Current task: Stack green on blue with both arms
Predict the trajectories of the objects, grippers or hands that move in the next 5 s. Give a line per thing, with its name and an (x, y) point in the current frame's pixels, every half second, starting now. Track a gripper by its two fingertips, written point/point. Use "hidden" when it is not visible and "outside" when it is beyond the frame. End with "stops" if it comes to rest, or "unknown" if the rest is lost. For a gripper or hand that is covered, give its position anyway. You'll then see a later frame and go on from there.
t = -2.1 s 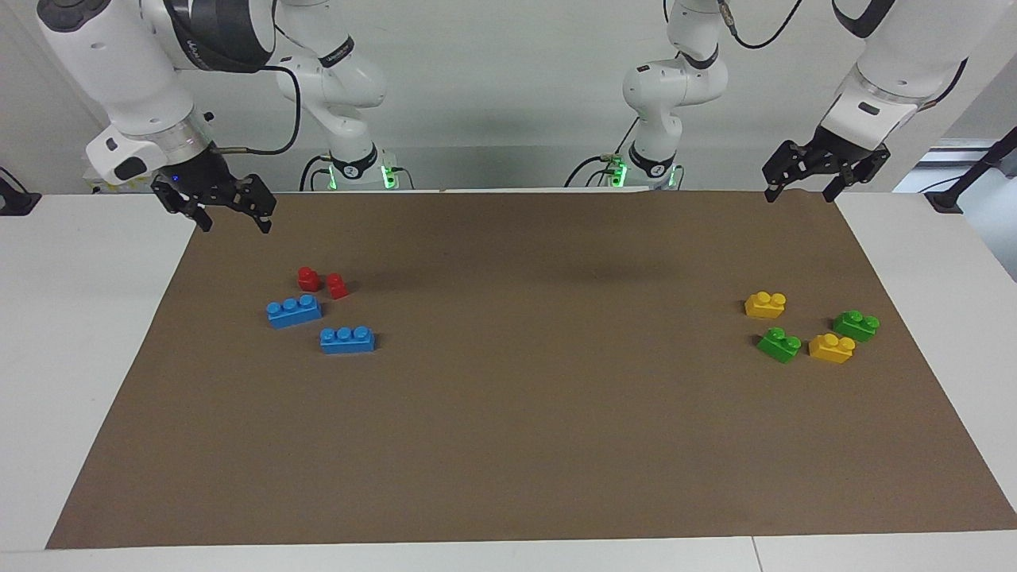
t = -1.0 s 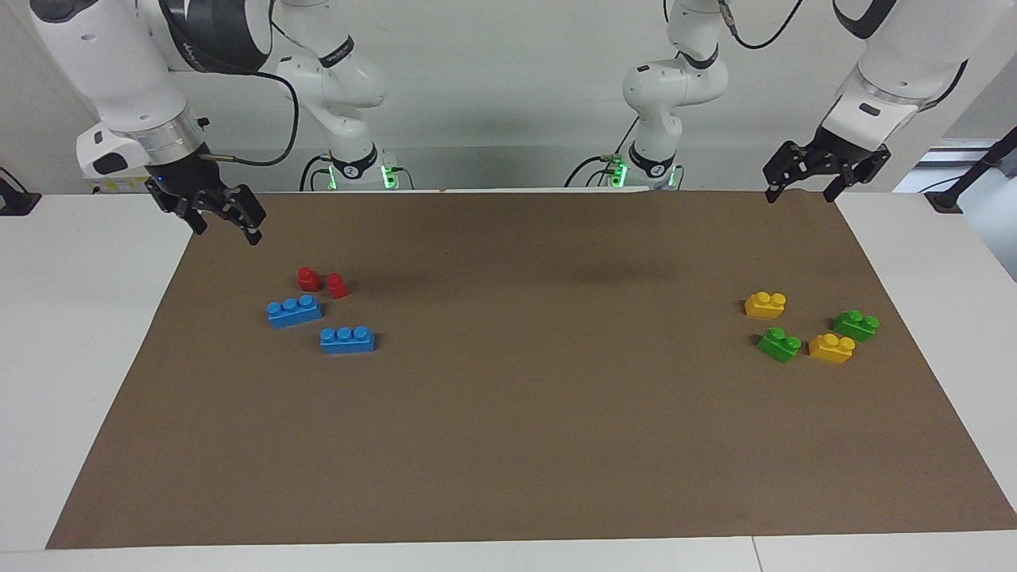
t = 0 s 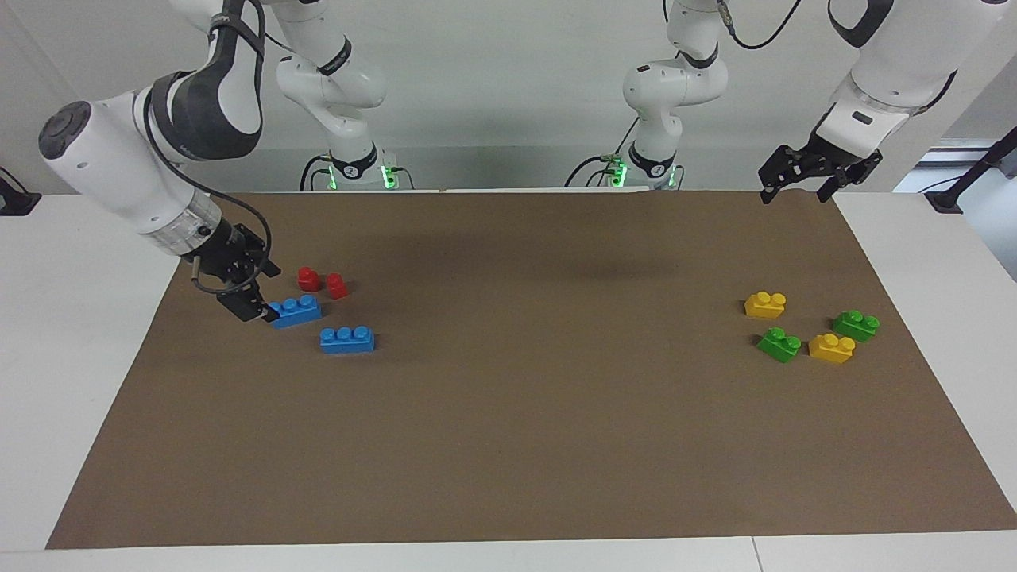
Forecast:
long blue brick: (346, 340) (346, 340) (346, 340) (346, 340) (346, 340) (347, 340) (348, 341) (350, 345) (404, 332) (494, 319) (542, 301)
robot's left gripper: (769, 199)/(821, 196) (771, 214)/(817, 204) (778, 234)/(817, 219) (780, 261)/(805, 236) (781, 300)/(799, 271) (786, 325)/(800, 295) (789, 344)/(801, 314) (789, 360)/(802, 329) (797, 364)/(809, 333) (789, 368)/(800, 337) (784, 366)/(794, 341)
robot's right gripper: (276, 277)/(275, 318) (291, 295)/(288, 337) (307, 303)/(302, 344) (314, 311)/(309, 352) (326, 321)/(321, 360) (335, 325)/(329, 363) (344, 336)/(340, 358) (342, 343)/(339, 357) (399, 328)/(398, 343) (488, 315)/(487, 329) (533, 299)/(536, 313)

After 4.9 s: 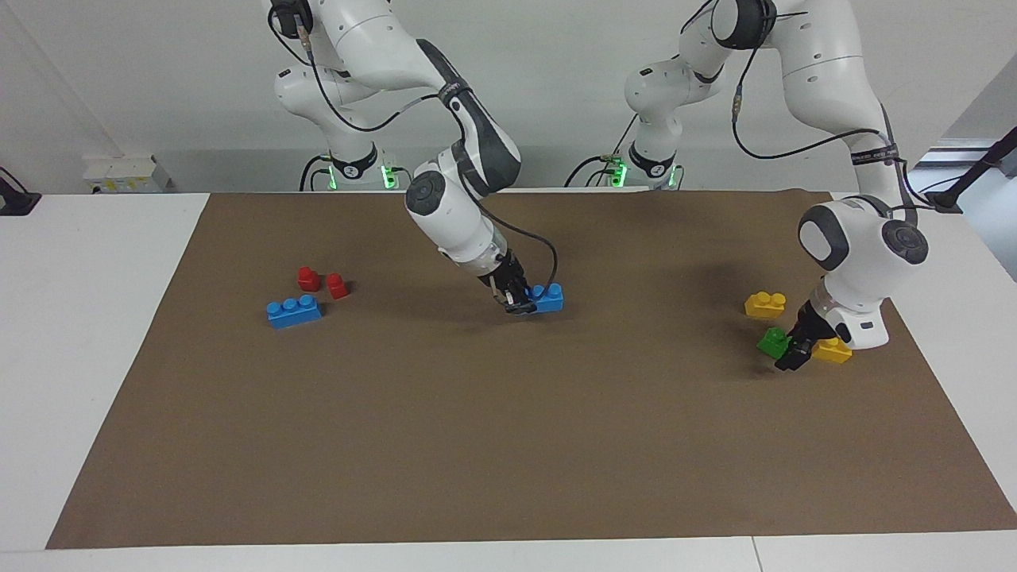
long blue brick: (540, 299) (548, 310) (545, 316) stops
green brick: (775, 343) (774, 345) (757, 342) (666, 319) (589, 310) (554, 302) (550, 302) stops
robot's left gripper: (784, 367)/(795, 340) (786, 361)/(790, 350) (770, 358)/(772, 345) (683, 331)/(682, 317) (601, 323)/(597, 310) (569, 314)/(564, 301) (564, 313)/(560, 302) (560, 316)/(556, 304) (558, 318)/(555, 306) (576, 329)/(569, 296) (620, 323)/(613, 288)
robot's right gripper: (531, 297)/(533, 311) (541, 309)/(542, 322) (539, 313)/(540, 326) (536, 315)/(537, 328) (535, 316)/(536, 329) (535, 316)/(536, 329) (535, 316)/(535, 329) (534, 317)/(535, 330) (530, 308)/(530, 338) (512, 315)/(509, 352) (454, 322)/(453, 361)

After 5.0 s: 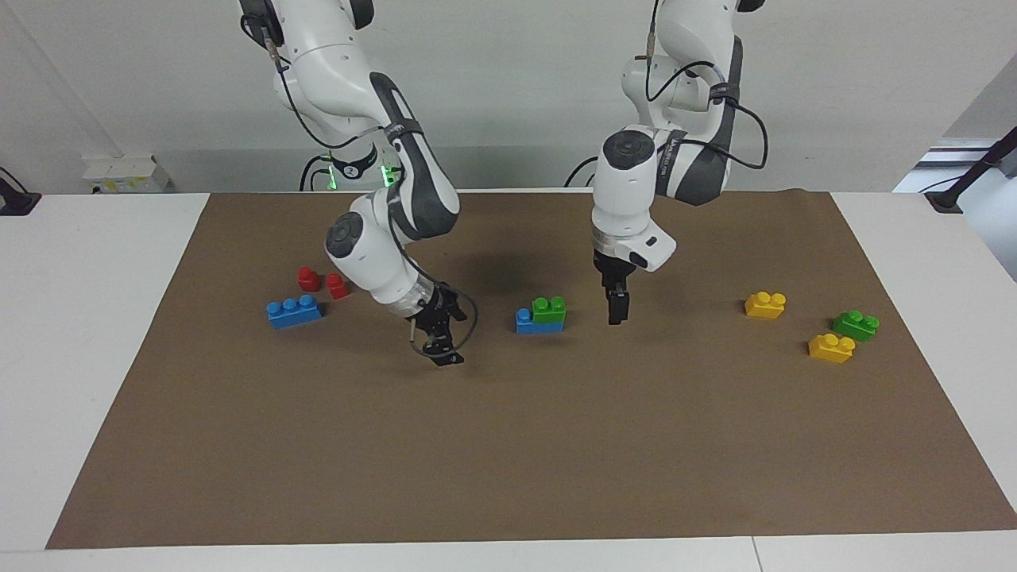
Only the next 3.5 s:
robot's left gripper: (616, 323)/(608, 288) (695, 331)/(695, 293) (751, 325)/(775, 294) (776, 280)/(822, 266) (774, 232)/(826, 225) (768, 207)/(819, 198) (765, 210)/(816, 202) (755, 207)/(803, 203)
robot's right gripper: (465, 323)/(461, 362) (317, 281)/(335, 313) (222, 227)/(265, 240) (206, 211)/(259, 217) stops

